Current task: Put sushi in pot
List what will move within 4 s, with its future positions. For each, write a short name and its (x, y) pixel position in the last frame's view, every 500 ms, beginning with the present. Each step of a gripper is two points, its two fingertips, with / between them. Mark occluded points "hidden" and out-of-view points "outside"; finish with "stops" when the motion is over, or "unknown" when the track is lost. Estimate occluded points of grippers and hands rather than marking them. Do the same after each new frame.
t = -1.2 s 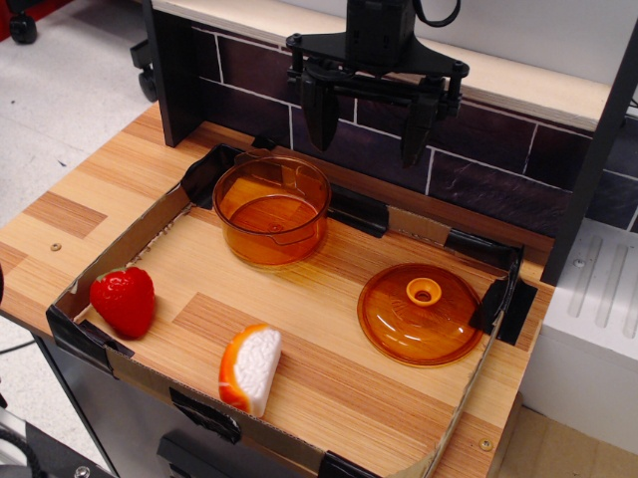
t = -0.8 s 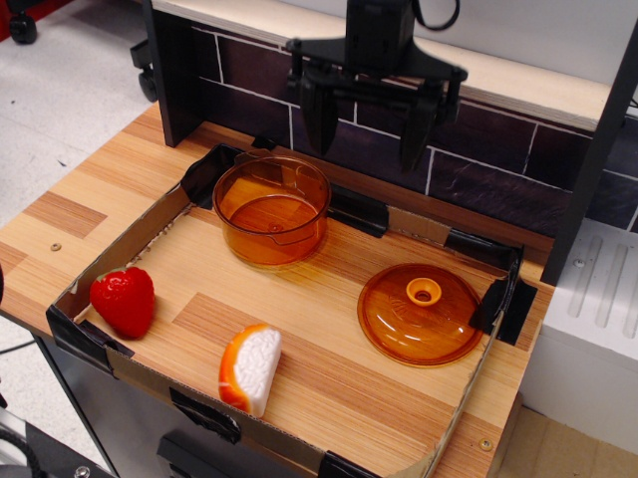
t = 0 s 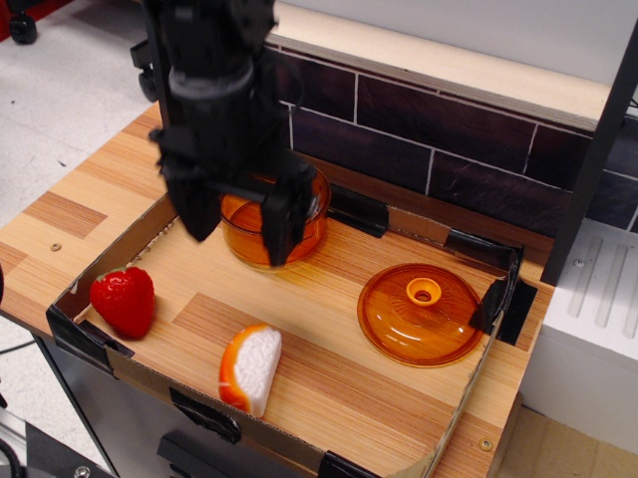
orange and white salmon sushi: (250, 369) (250, 369) (249, 370) (244, 373) (264, 274) (283, 169) (269, 167) (282, 195) (291, 213)
black robot gripper: (200, 240)/(277, 266) (190, 326)/(271, 350) (192, 386)/(272, 410) (208, 395)/(271, 413) (233, 296)/(296, 306) (252, 192)/(318, 194) (240, 189)/(301, 188) (232, 194)/(302, 194) (229, 196)/(306, 196)

